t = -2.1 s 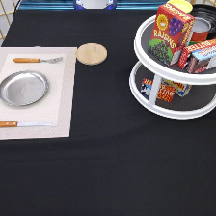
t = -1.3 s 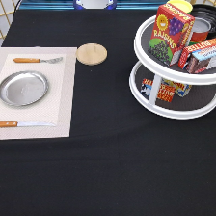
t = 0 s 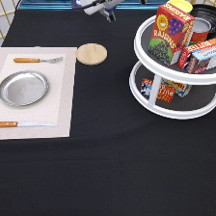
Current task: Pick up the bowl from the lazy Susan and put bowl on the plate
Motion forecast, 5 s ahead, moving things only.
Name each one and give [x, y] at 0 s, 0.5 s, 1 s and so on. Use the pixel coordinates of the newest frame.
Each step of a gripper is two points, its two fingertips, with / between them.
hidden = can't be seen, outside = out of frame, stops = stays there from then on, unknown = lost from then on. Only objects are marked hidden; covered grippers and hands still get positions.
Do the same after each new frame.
black bowl: [204, 20] [204, 20] [204, 20] [204, 20] [204, 20] [202, 20] [195, 18] [188, 18] [185, 18] stops
gripper: [115, 20]/[141, 5] [122, 29]/[146, 12] [126, 37]/[148, 20] [125, 44]/[146, 30] [127, 45]/[147, 31] [126, 49]/[147, 36] [127, 57]/[149, 44] [129, 64]/[151, 51] [124, 50]/[146, 35] [128, 41]/[149, 26] [126, 46]/[146, 33]

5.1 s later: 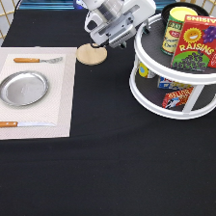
black bowl: [185, 18] [176, 20] [169, 22] [168, 24] [167, 24] [167, 25] [167, 25] [167, 25] [167, 25] [167, 25] [166, 21]
gripper: [126, 46]/[147, 33] [125, 53]/[146, 40] [127, 63]/[149, 51] [130, 68]/[153, 55] [122, 56]/[146, 40] [120, 30]/[145, 12] [131, 19]/[157, 3] [137, 21]/[164, 11] [134, 26]/[160, 19] [139, 23]/[153, 20] [145, 21]/[146, 20]

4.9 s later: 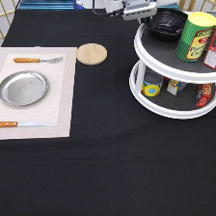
black bowl: [166, 24] [166, 7] [138, 4] [106, 11] [84, 21] [70, 34] [54, 47] [37, 60] [26, 68] [17, 75] [18, 79]
gripper: [145, 22]/[146, 22] [141, 5]/[142, 5] [113, 2]/[114, 1] [82, 6]/[83, 6] [68, 13]/[69, 13] [62, 23]/[63, 23] [49, 35]/[49, 36] [41, 47]/[41, 48] [35, 55]/[35, 56] [28, 60]/[28, 60] [29, 68]/[28, 69]

